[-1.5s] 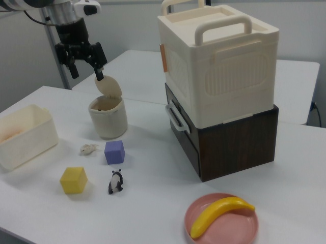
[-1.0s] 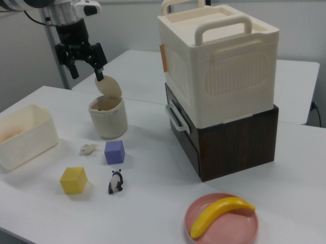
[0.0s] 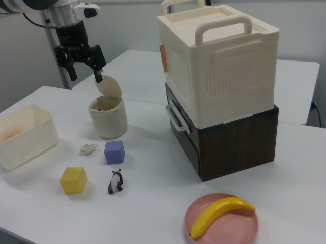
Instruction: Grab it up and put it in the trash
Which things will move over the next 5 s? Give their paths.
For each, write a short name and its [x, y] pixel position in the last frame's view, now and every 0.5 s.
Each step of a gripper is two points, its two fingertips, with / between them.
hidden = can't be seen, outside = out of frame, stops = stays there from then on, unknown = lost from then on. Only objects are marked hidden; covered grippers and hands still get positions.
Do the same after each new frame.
black robot gripper: [74, 80]/[99, 82] [75, 82]/[100, 84] [75, 84]/[100, 86] [72, 86]/[97, 87] [69, 88]/[94, 88] [64, 94]/[89, 92] [62, 101]/[87, 97] [67, 112]/[91, 107] [72, 123]/[95, 116] [76, 131]/[98, 122] [76, 137]/[98, 128]

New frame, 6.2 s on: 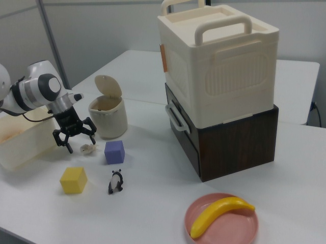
crumpled white paper: [88, 149] [88, 149] [88, 149] [88, 149] [88, 149] [88, 149] [88, 149] [88, 149] [90, 149] [89, 136] [85, 111]
black robot gripper: [72, 153]/[95, 144] [72, 153]/[95, 144] [73, 152]/[95, 144] [75, 152]/[96, 143] [77, 151]/[96, 142] [78, 151]/[96, 142] [79, 151]/[97, 144] [81, 152]/[97, 145] [84, 151]/[94, 146] [86, 137]/[89, 134] [81, 112]/[85, 110]

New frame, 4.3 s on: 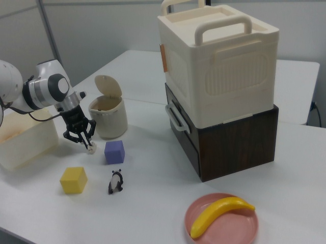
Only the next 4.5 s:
crumpled white paper: [91, 148] [87, 123] [86, 102] [95, 98] [105, 94] hidden hidden hidden hidden hidden
black robot gripper: [88, 149]/[91, 146] [83, 124]/[87, 121] [81, 102]/[86, 100] [90, 99]/[95, 97] [100, 96]/[105, 93] [92, 98]/[110, 90] [78, 97]/[101, 89] [64, 95]/[88, 89] [70, 90]/[93, 86] [76, 85]/[99, 82]

